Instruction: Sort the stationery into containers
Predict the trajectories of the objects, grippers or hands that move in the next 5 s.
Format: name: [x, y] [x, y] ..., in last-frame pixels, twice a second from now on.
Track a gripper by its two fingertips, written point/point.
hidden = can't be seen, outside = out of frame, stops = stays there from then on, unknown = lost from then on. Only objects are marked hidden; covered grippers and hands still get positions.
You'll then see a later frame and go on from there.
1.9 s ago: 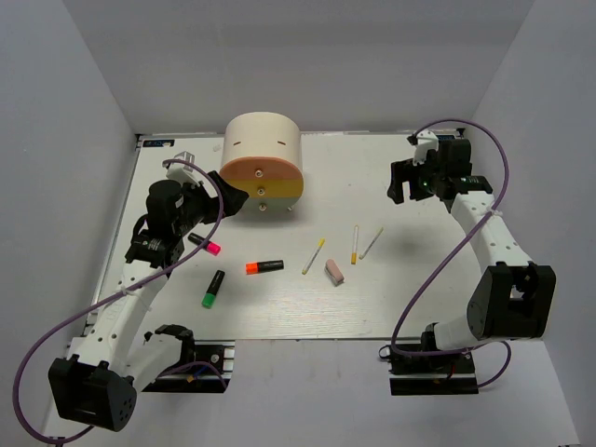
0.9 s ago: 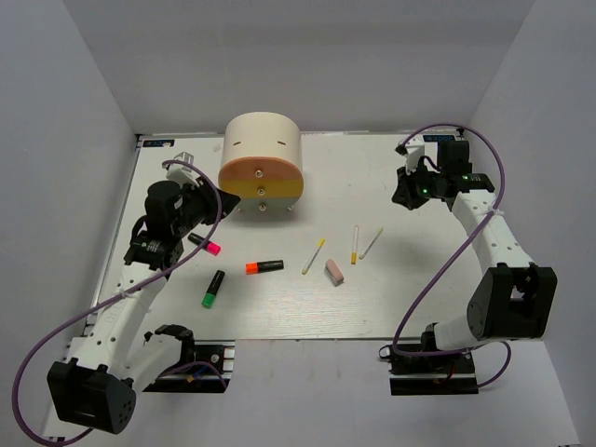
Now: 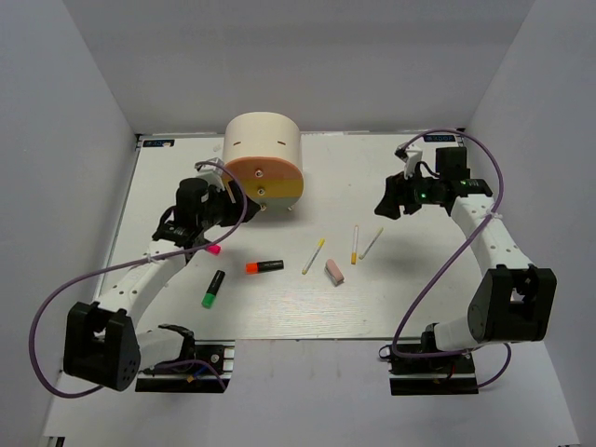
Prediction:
orange drawer: [261, 169] [261, 168] [261, 166] [261, 166] [261, 166] [261, 166] [261, 166] [260, 168] [258, 175] [255, 184] [255, 186]
robot's left gripper: [242, 208]/[259, 206] [247, 176]/[267, 174] [250, 178]/[266, 176] [252, 177]/[266, 175] [250, 167]/[263, 165] [252, 171]/[264, 169] [255, 172]/[262, 171] [254, 177]/[261, 175] [251, 191]/[257, 190] [247, 201]/[253, 201] [248, 206]/[255, 205]

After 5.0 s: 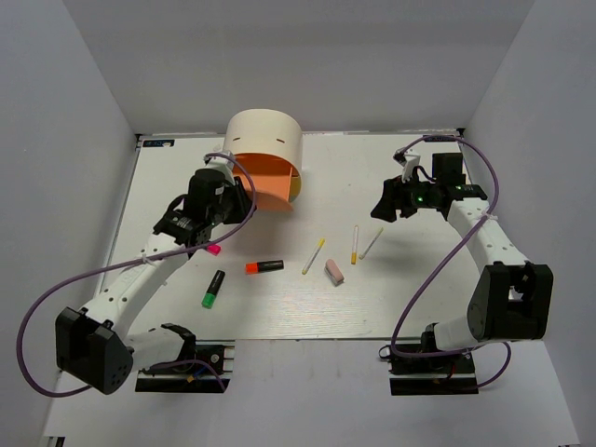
white pen with orange-yellow cap: [355, 245] [355, 245] [355, 245] [355, 245] [355, 245] [355, 245] [355, 245] [355, 245] [353, 244] [348, 242] [344, 240]
robot's left gripper: [248, 206]/[255, 206] [251, 203]/[258, 203] [252, 199]/[258, 198] [251, 197]/[258, 196] [248, 196]/[265, 193] [240, 208]/[264, 206] [229, 234]/[247, 232] [227, 242]/[246, 239] stops
robot's right gripper: [372, 213]/[386, 206] [372, 215]/[387, 207] [372, 219]/[386, 212] [371, 219]/[386, 211] [372, 219]/[386, 211] [372, 219]/[387, 211] [375, 236]/[386, 227] [386, 249]/[382, 227] [381, 251]/[372, 236] [377, 253]/[370, 243] [383, 252]/[383, 252]

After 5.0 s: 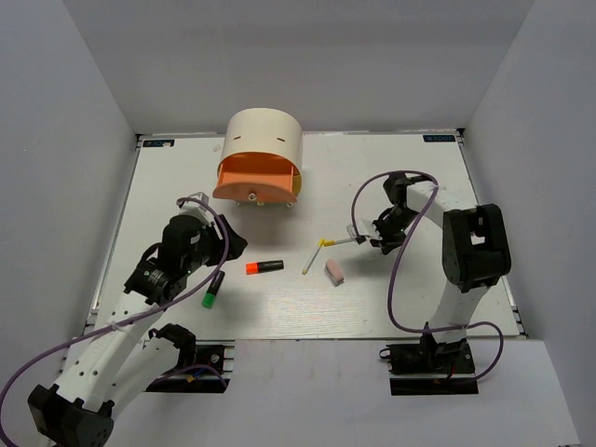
white pen with pale yellow cap: [378, 240] [376, 231] [347, 196] [313, 180] [279, 169] [272, 170] [273, 175] stops
robot's left gripper: [226, 245]/[245, 241] [228, 248]/[246, 244] [227, 246]/[250, 241] [229, 245]/[254, 240] [232, 245]/[257, 240] [236, 243]/[261, 238] [242, 240]/[267, 235] [243, 235]/[267, 231] [242, 234]/[266, 229] [240, 236]/[265, 231] [248, 241]/[264, 238]
robot's right gripper: [384, 252]/[384, 252] [375, 232]/[375, 231] [343, 193]/[343, 192] [319, 178]/[319, 176] [278, 168]/[278, 167] [266, 165]/[266, 163] [268, 161]/[270, 154] [333, 195]/[338, 169] [349, 248]/[346, 228] [347, 244]/[345, 234] [350, 245]/[350, 245]

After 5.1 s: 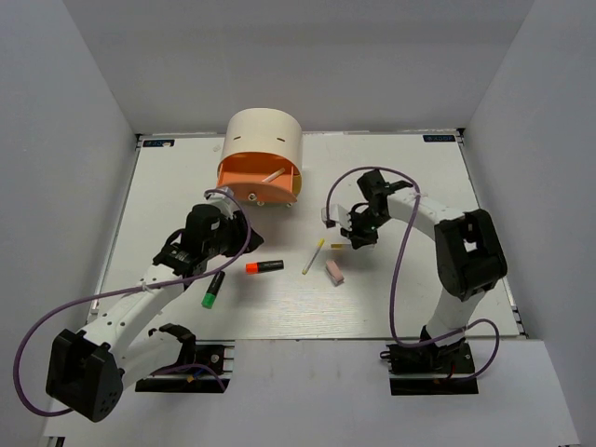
white pen with orange-yellow cap: [351, 245] [303, 185] [270, 165] [262, 169] hidden hidden hidden hidden hidden hidden hidden
white pen with bright yellow cap: [314, 256] [314, 256] [314, 256] [314, 256] [314, 256] [314, 256] [314, 256] [314, 256] [314, 256] [319, 244] [321, 195]
robot's left gripper: [251, 241]/[262, 240] [254, 251]/[261, 250] [249, 252]/[261, 251] [251, 254]/[263, 253] [267, 254]/[269, 254] [257, 225]/[270, 227] [282, 239]/[298, 245] [304, 249]/[317, 254] [308, 257]/[319, 262] [314, 257]/[316, 258] [324, 190]/[326, 191]
robot's right gripper: [354, 245]/[354, 245] [313, 164]/[313, 164] [268, 164]/[268, 163] [262, 165]/[263, 156] [296, 164]/[296, 164] [343, 244]/[343, 229] [344, 242]/[343, 225] [353, 224]/[355, 216] [361, 213]/[366, 205] [364, 214]/[369, 207] [366, 216]/[371, 209]

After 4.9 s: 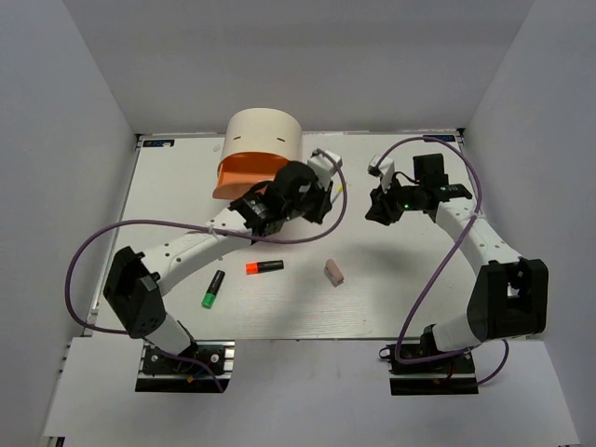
white pen with bright yellow cap: [329, 202] [285, 159] [268, 162] [251, 161] [262, 178] [264, 182] [264, 183] [264, 183] [264, 183] hidden hidden
robot's left gripper: [327, 204]/[329, 205] [284, 160]/[286, 162] [264, 160]/[266, 162] [251, 155]/[253, 157] [249, 154]/[253, 158] [234, 140]/[254, 156] [218, 156]/[241, 162] [242, 212]/[251, 212] [253, 210]/[262, 209] [253, 203]/[264, 202] [255, 194]/[265, 193]
robot's right gripper: [366, 216]/[371, 209] [368, 219]/[373, 212] [369, 219]/[374, 211] [369, 219]/[374, 210] [368, 219]/[375, 210] [368, 220]/[374, 209] [352, 200]/[353, 200] [327, 200]/[327, 197] [326, 208]/[326, 205] [328, 213]/[328, 210] [329, 217]/[329, 213]

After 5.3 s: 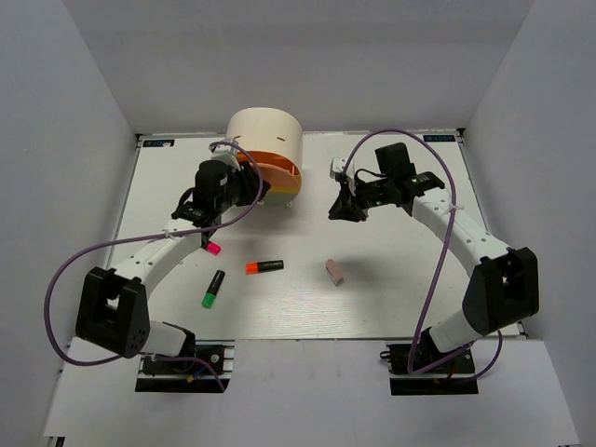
robot's left gripper: [258, 186]/[268, 184] [261, 179]/[270, 178] [259, 174]/[269, 172] [260, 174]/[270, 172] [251, 182]/[270, 181] [251, 198]/[266, 196] [251, 194]/[265, 192] [250, 189]/[263, 187] [256, 188]/[264, 186] [258, 188]/[264, 187] [255, 202]/[261, 201]

